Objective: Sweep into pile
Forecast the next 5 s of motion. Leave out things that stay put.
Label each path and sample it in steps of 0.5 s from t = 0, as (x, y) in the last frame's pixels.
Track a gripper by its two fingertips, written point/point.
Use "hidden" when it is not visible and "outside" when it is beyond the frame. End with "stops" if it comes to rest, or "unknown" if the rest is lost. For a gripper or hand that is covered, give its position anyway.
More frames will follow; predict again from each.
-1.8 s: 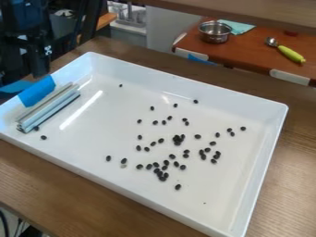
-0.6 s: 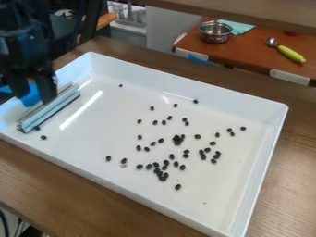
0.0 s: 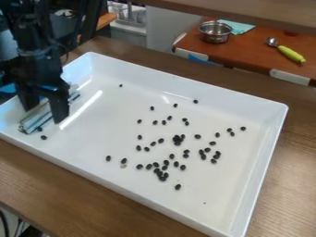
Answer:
aluminum bar: (49, 109) (58, 114) (66, 119) (84, 128) (109, 140) (139, 154) (172, 167) (160, 135) (117, 77) (93, 76) (83, 78)
black beans: (172, 146) (173, 146) (174, 146) (175, 147) (176, 147) (180, 150) (187, 154) stops
black robot gripper: (31, 110)/(61, 123) (37, 119)/(61, 131) (43, 128)/(61, 140) (60, 139)/(76, 150) (86, 152)/(102, 162) (116, 166)/(133, 175) (150, 177)/(169, 186) (138, 145)/(157, 152) (94, 86)/(112, 91) (72, 83)/(88, 89) (64, 85)/(78, 91)

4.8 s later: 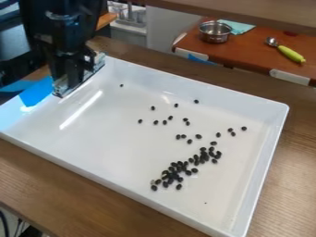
aluminum bar: (79, 75) (88, 84) (97, 93) (122, 104) (158, 117) (190, 130) (207, 146) (186, 118) (156, 91) (150, 103) (162, 108)
black beans: (189, 155) (189, 153) (189, 152) (191, 152) (193, 154) (197, 157) (206, 167) (210, 171) (210, 171) (211, 170) (212, 168)
black robot gripper: (59, 82)/(75, 88) (70, 89)/(84, 96) (81, 97)/(94, 104) (105, 109)/(119, 117) (139, 124)/(154, 132) (169, 139)/(184, 148) (179, 152)/(196, 162) (159, 124)/(176, 133) (134, 96)/(148, 103) (131, 106)/(144, 113) (143, 112)/(156, 119)

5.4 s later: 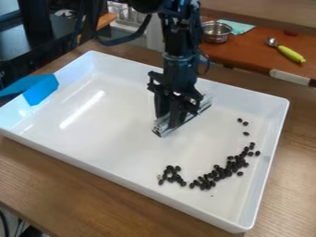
aluminum bar: (183, 115) (193, 118) (206, 131) (205, 141) (168, 130) (154, 147) (151, 161) (166, 171) (182, 181) (132, 147) (83, 114)
black beans: (212, 168) (212, 169) (210, 173) (203, 182) (202, 183) (202, 183) (203, 184) (206, 185) (208, 187) stops
white plastic tray: (150, 133) (150, 133) (148, 135) (144, 141) stops
black robot gripper: (162, 119)/(175, 128) (171, 121)/(184, 130) (182, 132)/(192, 141) (177, 142)/(186, 152) (140, 133)/(149, 143) (126, 149)/(136, 160) (124, 164)/(136, 176) (140, 178)/(156, 189) (156, 191)/(175, 202) (108, 156)/(125, 165) (59, 120)/(74, 128)

